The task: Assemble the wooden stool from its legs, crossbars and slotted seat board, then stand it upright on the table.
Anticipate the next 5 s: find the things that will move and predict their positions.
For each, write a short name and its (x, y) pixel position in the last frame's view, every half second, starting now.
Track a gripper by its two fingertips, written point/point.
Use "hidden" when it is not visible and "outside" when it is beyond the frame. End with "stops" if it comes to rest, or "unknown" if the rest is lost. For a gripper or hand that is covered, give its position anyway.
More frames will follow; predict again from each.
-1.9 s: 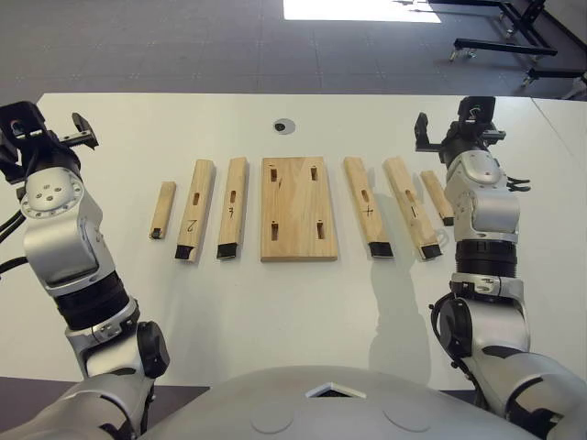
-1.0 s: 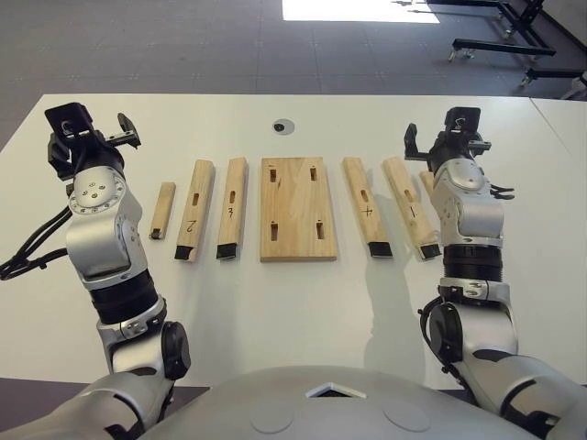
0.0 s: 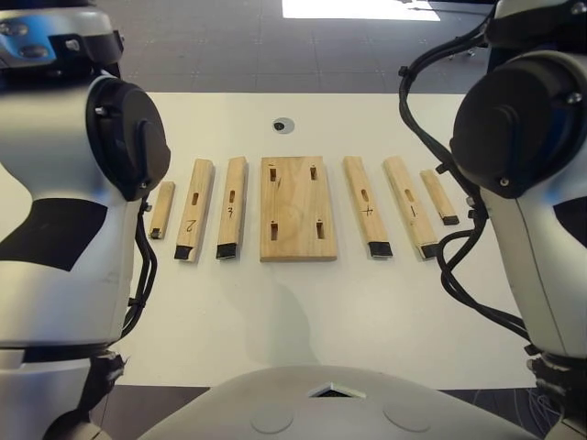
short wooden crossbar: (438, 197) (438, 197) (438, 197) (438, 197) (438, 197) (438, 197) (436, 197) (432, 193) (426, 147) (303, 39) (279, 65)
left gripper: outside outside (61, 128)/(128, 120) (65, 136)/(135, 135) (71, 145)/(141, 144) (68, 172)/(133, 161) (68, 187)/(130, 170) (73, 180)/(136, 165) (110, 134)/(169, 120) (226, 39)/(264, 7) (233, 43)/(262, 14)
right gripper: outside outside (433, 100)/(494, 105) (444, 121)/(510, 121) (444, 132)/(513, 126) (431, 172)/(488, 164) (423, 195)/(461, 188) (424, 193)/(441, 189) (417, 149)/(436, 143) (299, 50)/(318, 34) (273, 76)/(291, 59)

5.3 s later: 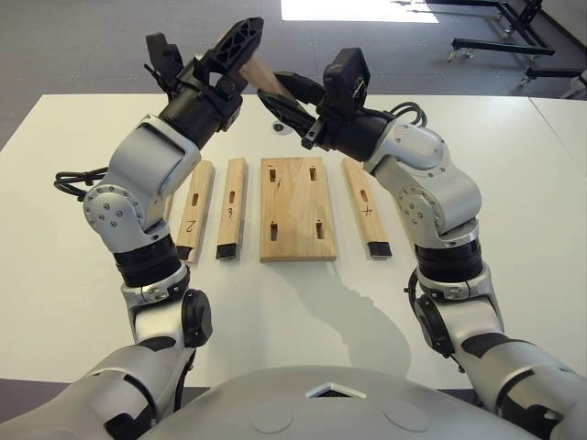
short wooden crossbar: (264, 81) (251, 86) (238, 92) (226, 97) (175, 140) (161, 168) (172, 173) (165, 172) (164, 171) (168, 173) (174, 175)
left gripper: (237, 45)/(261, 18) (227, 55)/(250, 33) (218, 64)/(238, 47) (208, 74)/(227, 61) (158, 121)/(173, 110) (146, 151)/(159, 142) (160, 156)/(172, 148) (152, 155)/(165, 148) (151, 155)/(163, 147) (154, 156)/(167, 149) (161, 158)/(174, 151)
right gripper: (258, 92)/(274, 73) (260, 101)/(281, 77) (263, 111)/(288, 81) (265, 121)/(294, 85) (289, 131)/(325, 105) (299, 140)/(339, 118) (295, 143)/(334, 121) (294, 146)/(332, 124) stops

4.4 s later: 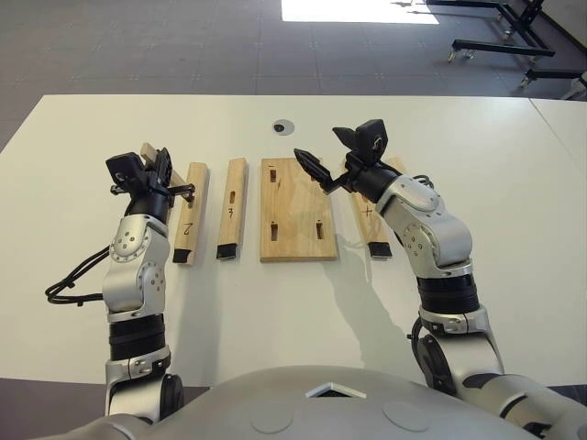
short wooden crossbar: (167, 172) (172, 174) (178, 176) (181, 176) (186, 176) (188, 175) (190, 174) (190, 175) (189, 177) (187, 179) (183, 182)
left gripper: (153, 156)/(166, 148) (160, 158)/(172, 151) (166, 159)/(179, 153) (170, 159)/(182, 152) (178, 159)/(191, 152) (180, 158)/(193, 152) (182, 157)/(195, 151) (180, 158)/(196, 153) (177, 160)/(195, 156) (170, 172)/(197, 170) (167, 188)/(203, 189)

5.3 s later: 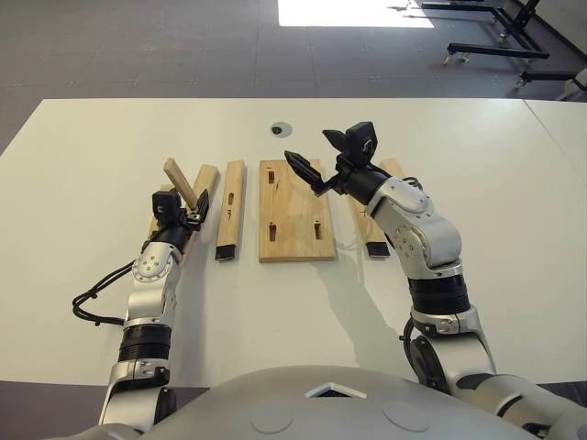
short wooden crossbar: (182, 183) (181, 182) (181, 182) (181, 182) (181, 182) (181, 182) (181, 182) (181, 182) (184, 182) (190, 122) (196, 46)
wooden leg marked 2: (194, 215) (193, 214) (193, 214) (193, 214) (193, 214) (193, 214) (193, 214) (193, 214) (196, 214) (204, 159) (213, 91)
left gripper: (172, 190)/(205, 190) (150, 171)/(197, 168) (129, 108)/(181, 105) (115, 62)/(170, 59) (130, 83)/(182, 81) (145, 104)/(193, 102) (109, 134)/(173, 137) (145, 222)/(196, 228) (174, 233)/(201, 236) (179, 181)/(206, 183) (179, 118)/(213, 121)
right gripper: (284, 151)/(322, 131) (283, 150)/(320, 130) (284, 148)/(322, 129) (284, 147)/(324, 128) (284, 148)/(323, 128) (283, 149)/(322, 129) (320, 142)/(362, 127) (323, 145)/(364, 132) (314, 146)/(354, 132) (327, 107)/(365, 104) (346, 58)/(380, 69)

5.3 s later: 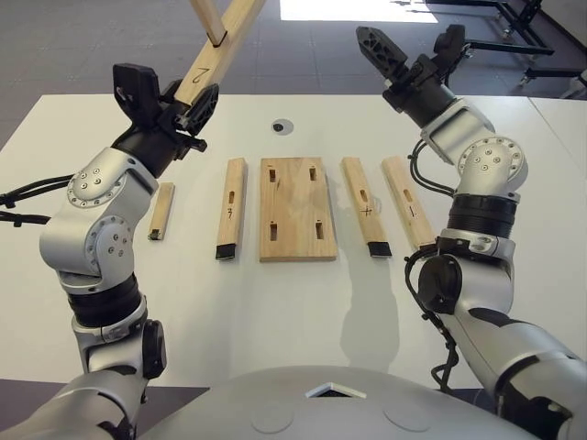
short wooden crossbar: (199, 1) (261, 0) (273, 3) (296, 12) (301, 16) (304, 21) (306, 26) (328, 22) (349, 18) stops
wooden leg marked 2: (218, 49) (280, 39) (296, 42) (337, 58) (343, 62) (350, 61) (358, 60) (374, 63) (390, 66) stops
left gripper: (180, 80)/(216, 84) (239, 76)/(271, 76) (255, 81)/(276, 77) (272, 110)/(301, 107) (275, 113)/(306, 112) (281, 112)/(309, 114) (287, 111)/(313, 117) (259, 150)/(294, 168) (230, 190)/(275, 219) (240, 200)/(285, 227) (232, 203)/(275, 231)
right gripper: (358, 28)/(390, 49) (352, 11)/(399, 1) (337, 36)/(375, 2) (326, 11)/(371, 0) (330, 1)/(366, 0) (332, 4)/(359, 0) (335, 6)/(353, 0) (360, 8)/(375, 0) (386, 10)/(396, 0) stops

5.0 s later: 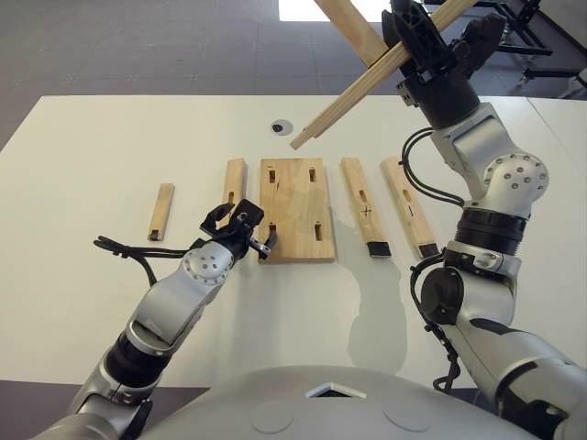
short wooden crossbar: (348, 19) (342, 32) (336, 44) (323, 85) (310, 128) (311, 114) (312, 115) (314, 123) (306, 135) (298, 147) (296, 148)
wooden leg marked 2: (388, 66) (386, 68) (384, 70) (371, 97) (356, 132) (360, 125) (360, 127) (361, 134) (353, 141) (346, 148) (340, 157)
slotted wooden seat board: (296, 210) (290, 216) (284, 223) (281, 226) (281, 226) (281, 226) (281, 226) (281, 227) (281, 227) (281, 228) (273, 227)
left gripper: (232, 203)/(275, 231) (203, 180)/(248, 201) (173, 156)/(221, 171) (165, 160)/(211, 170) (179, 190)/(222, 198) (183, 195)/(225, 203) (186, 199)/(227, 208) (189, 202)/(229, 210) (192, 206)/(232, 214) (195, 209)/(235, 218) (197, 209)/(237, 218)
right gripper: (383, 11)/(393, 0) (375, 18)/(389, 13) (366, 26)/(385, 26) (344, 69)/(361, 65) (323, 119)/(332, 105) (331, 105)/(339, 94) (333, 106)/(340, 96) (334, 115)/(341, 104) (324, 128)/(331, 115) (314, 141)/(321, 126) (308, 145)/(319, 129)

